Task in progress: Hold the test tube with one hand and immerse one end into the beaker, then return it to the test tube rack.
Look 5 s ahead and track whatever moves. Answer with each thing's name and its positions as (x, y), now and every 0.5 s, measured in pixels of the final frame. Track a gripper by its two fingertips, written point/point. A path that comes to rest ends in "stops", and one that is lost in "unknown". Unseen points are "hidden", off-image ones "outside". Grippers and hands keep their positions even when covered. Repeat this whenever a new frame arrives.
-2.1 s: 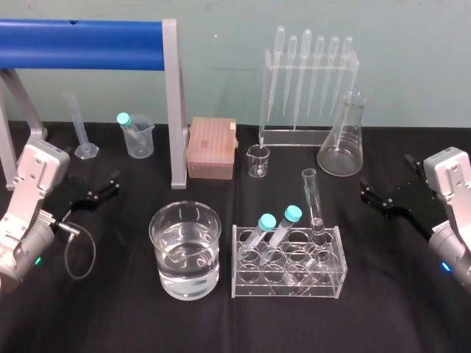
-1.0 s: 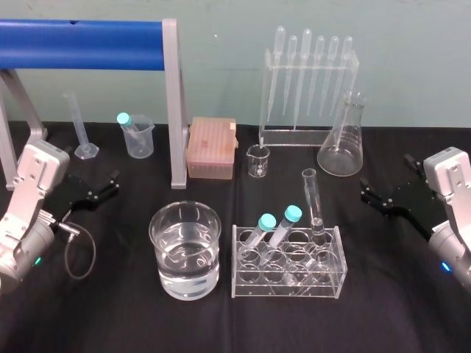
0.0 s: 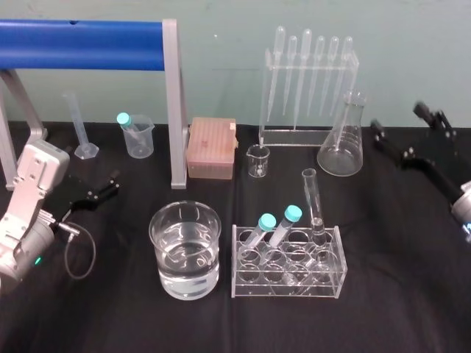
glass test tube: (316, 219) (316, 219) (316, 219) (316, 219) (316, 219) (316, 219) (316, 219) (316, 219) (316, 219) (316, 218) (325, 185)
robot's right gripper: (373, 123)/(415, 107) (325, 122)/(357, 92) (300, 173)/(326, 143) (290, 188)/(316, 159) (287, 196)/(313, 169) (287, 196)/(313, 169) (287, 195)/(313, 168) (288, 193)/(311, 169) (295, 186)/(305, 175) (298, 184)/(305, 178) (301, 178)/(307, 172)

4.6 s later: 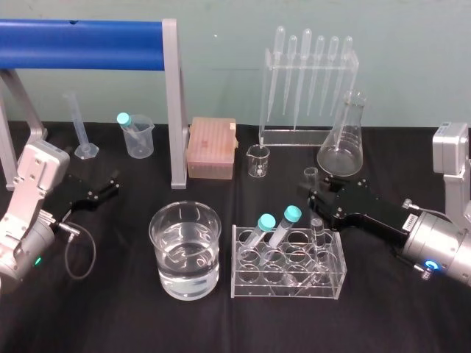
glass test tube: (316, 218) (327, 177) (337, 136) (341, 121) (341, 124) (341, 127) (341, 127) (341, 127) (291, 140) (241, 152) (191, 165)
robot's right gripper: (298, 184)/(305, 178) (303, 172)/(309, 165) (333, 99)/(339, 93) (339, 80)/(346, 75) (337, 86)/(344, 81) (337, 86)/(344, 81) (337, 86)/(344, 80) (337, 86)/(344, 80) (315, 68)/(320, 62) (212, 79)/(215, 70) (179, 124)/(181, 114)

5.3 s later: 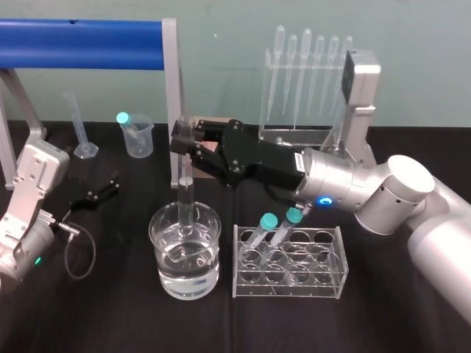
glass test tube: (185, 176) (184, 200) (185, 210) stops
robot's right gripper: (171, 139)/(173, 129) (163, 168)/(165, 159) (162, 183)/(165, 174) stops

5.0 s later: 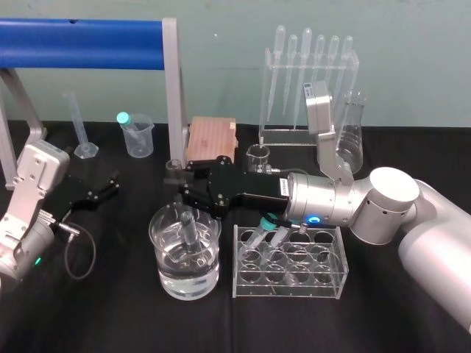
glass test tube: (185, 210) (186, 210) (188, 210) (188, 210) (188, 210) (187, 210) (185, 209) (187, 191) (192, 147) (272, 94) (353, 135)
robot's right gripper: (163, 182)/(165, 173) (163, 182)/(165, 173) (163, 182)/(165, 173) (163, 182)/(165, 173) (163, 182)/(165, 173) (163, 182)/(165, 173) (163, 182)/(165, 173) (164, 176)/(166, 166) (187, 106)/(189, 96) (273, 52)/(276, 41) (354, 92)/(359, 84)

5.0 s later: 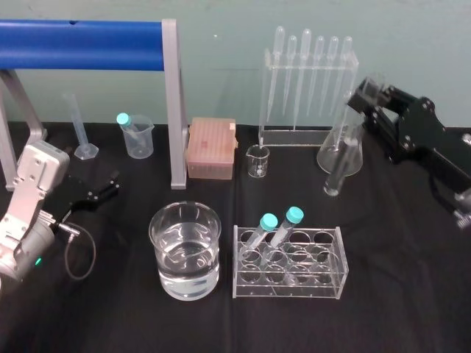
glass test tube: (353, 135) (348, 154) (343, 173) (336, 189) (324, 200) (319, 205) (318, 206) (318, 207) (317, 216) (318, 219) (319, 220)
robot's right gripper: (354, 92)/(359, 84) (356, 130)/(362, 123) (341, 146)/(346, 140) (331, 149)/(336, 143) (313, 164)/(318, 158) (304, 170)/(309, 163) (302, 172)/(307, 166) (302, 172)/(307, 165) (297, 175)/(308, 160) (293, 182)/(313, 155) (326, 112)/(354, 83)

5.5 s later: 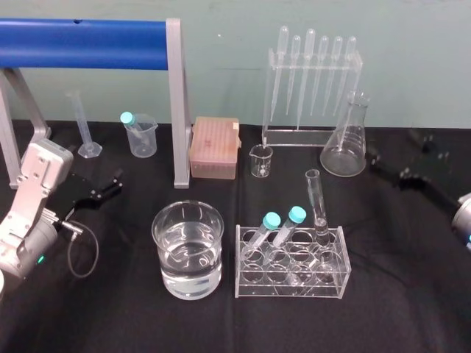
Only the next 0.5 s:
robot's right gripper: (363, 149)/(401, 136) (356, 162)/(393, 149)

